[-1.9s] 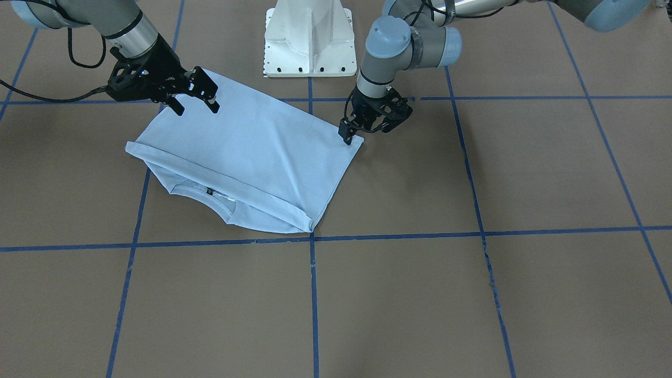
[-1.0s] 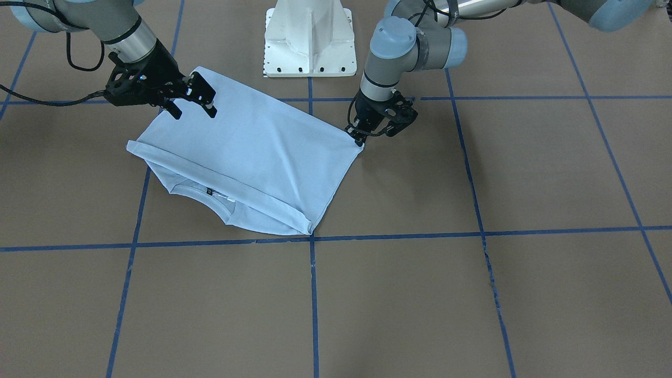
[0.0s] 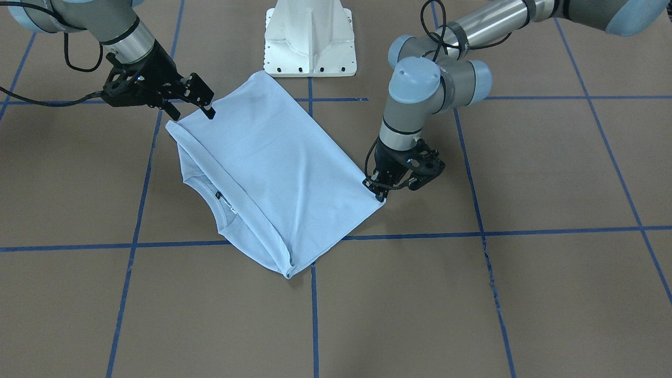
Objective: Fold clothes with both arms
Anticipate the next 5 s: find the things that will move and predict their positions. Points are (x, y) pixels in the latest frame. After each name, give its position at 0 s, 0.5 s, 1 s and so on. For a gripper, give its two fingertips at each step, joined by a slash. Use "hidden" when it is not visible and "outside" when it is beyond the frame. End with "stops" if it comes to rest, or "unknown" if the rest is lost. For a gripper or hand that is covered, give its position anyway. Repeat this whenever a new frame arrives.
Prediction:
light blue T-shirt: (269, 176) (292, 203) (295, 214) (295, 223) stops
robot's left gripper: (381, 200)/(380, 200) (386, 269)/(385, 270) (365, 303)/(364, 303) (371, 313)/(366, 314) (401, 301)/(362, 306) (425, 240)/(383, 244) (446, 193)/(404, 196) (442, 185)/(402, 189) (424, 176)/(385, 178) stops
robot's right gripper: (212, 118)/(180, 119) (211, 119)/(179, 121) (210, 124)/(178, 125) (213, 129)/(180, 130) (223, 139)/(190, 139) (253, 145)/(215, 146) (276, 140)/(240, 147) (268, 136)/(233, 144) (258, 137)/(223, 142) (256, 139)/(222, 143) (253, 142)/(219, 146)

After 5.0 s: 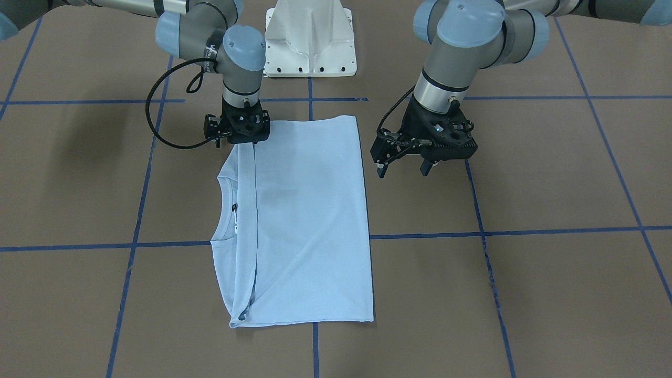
robot's left gripper: (421, 174)/(382, 175) (421, 174)/(381, 175) (420, 176)/(381, 177) (419, 176)/(379, 177) (419, 176)/(379, 176) (414, 168)/(377, 170) (381, 140)/(351, 150) (362, 115)/(339, 129) (360, 115)/(340, 127) (355, 119)/(343, 126) (349, 121)/(345, 123)
robot's right gripper: (253, 142)/(219, 146) (246, 145)/(211, 148) (240, 149)/(205, 150) (225, 157)/(189, 159) (214, 163)/(176, 165) (237, 158)/(198, 163) (255, 135)/(216, 141) (257, 130)/(218, 135) (257, 131)/(218, 136) stops

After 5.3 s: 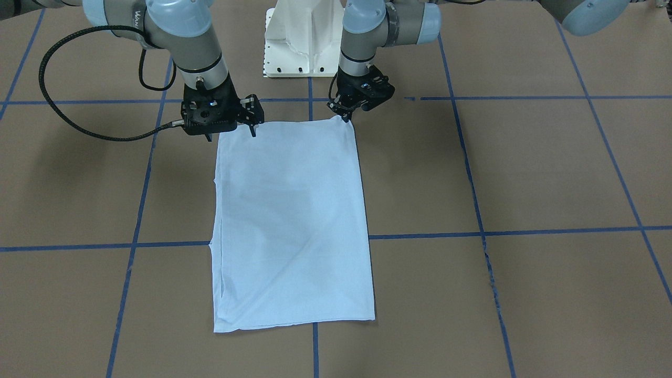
robot's right gripper: (252, 135)/(212, 139) (254, 133)/(216, 133) (265, 126)/(231, 118) (265, 129)/(236, 117) (262, 136)/(233, 123) (260, 137)/(232, 124) (258, 137)/(234, 126) (258, 136)/(238, 127) (256, 136)/(241, 129) (254, 134)/(251, 132) (258, 129)/(256, 128)

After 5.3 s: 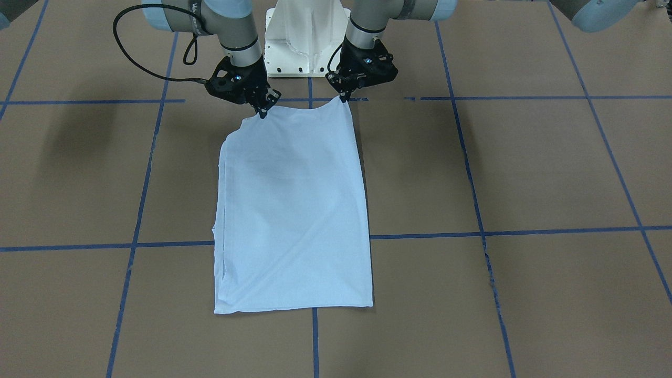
light blue T-shirt: (293, 211) (300, 184) (305, 161) (305, 172) (304, 184) (303, 194) (302, 204) (301, 211) stops
robot's left gripper: (343, 97)/(342, 97) (352, 50)/(351, 50) (351, 65)/(351, 65) (360, 118)/(359, 118) (364, 140)/(363, 141) (367, 174)/(366, 175) (407, 226)/(396, 231) (419, 223)/(386, 235) (414, 219)/(382, 231) (413, 217)/(380, 228) (412, 215)/(379, 226)
robot's right gripper: (264, 113)/(263, 112) (272, 72)/(270, 72) (271, 95)/(269, 94) (268, 138)/(266, 137) (267, 157)/(265, 156) (269, 194)/(268, 193) (260, 254)/(246, 247) (260, 262)/(224, 247) (272, 227)/(234, 217) (274, 214)/(236, 206) (259, 218)/(220, 212)

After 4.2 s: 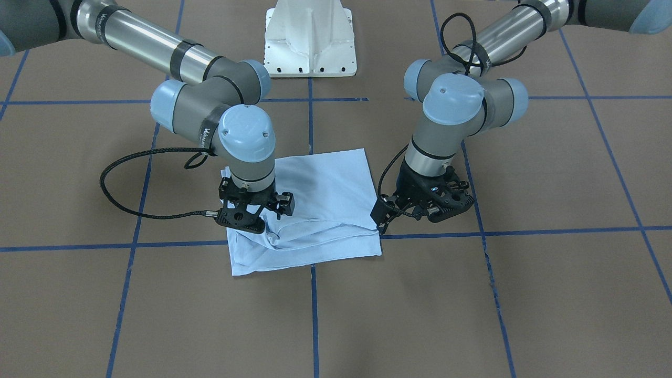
robot's left gripper: (414, 218)/(382, 230) (412, 215)/(379, 227) (412, 215)/(379, 226) (411, 214)/(378, 225) (416, 210)/(382, 219) (509, 197)/(471, 199) outside/(621, 185) outside outside outside outside
robot's right gripper: (277, 216)/(240, 207) (266, 215)/(228, 208) (255, 221)/(216, 215) (239, 235)/(199, 230) (212, 268)/(166, 266) (111, 288)/(55, 293) outside outside outside outside outside

